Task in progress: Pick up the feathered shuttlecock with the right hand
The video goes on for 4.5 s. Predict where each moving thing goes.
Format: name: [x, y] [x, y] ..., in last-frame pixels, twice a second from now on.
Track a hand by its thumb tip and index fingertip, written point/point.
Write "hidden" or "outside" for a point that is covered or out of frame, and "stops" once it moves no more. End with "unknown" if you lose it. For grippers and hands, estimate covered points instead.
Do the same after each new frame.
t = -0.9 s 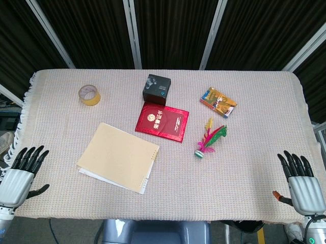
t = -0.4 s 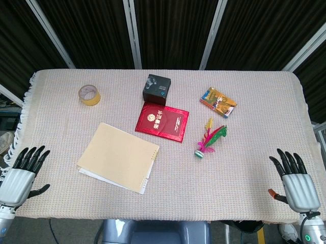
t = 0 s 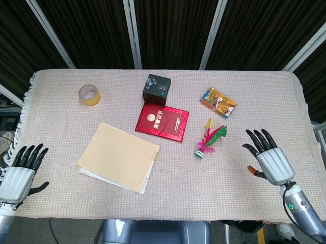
colorful feathered shuttlecock: [210, 139] [210, 139] [210, 139] [210, 140] [208, 145] [207, 153] [205, 159] [203, 162] stops
left robot hand: [48, 182]/[48, 148] [48, 178]/[46, 144] [44, 174]/[42, 141] [44, 173]/[40, 140] [43, 174]/[40, 140] [44, 175]/[41, 141] [45, 176]/[42, 142] [45, 177]/[43, 142] [47, 179]/[44, 144] [47, 180]/[45, 145]
right robot hand: [248, 167]/[242, 146] [235, 151]/[226, 132] [227, 141]/[216, 124] [223, 141]/[213, 126] [219, 144]/[213, 132] [214, 151]/[210, 139] [209, 157]/[206, 145] [207, 162]/[202, 146] [221, 162]/[214, 136] [242, 158]/[234, 125]

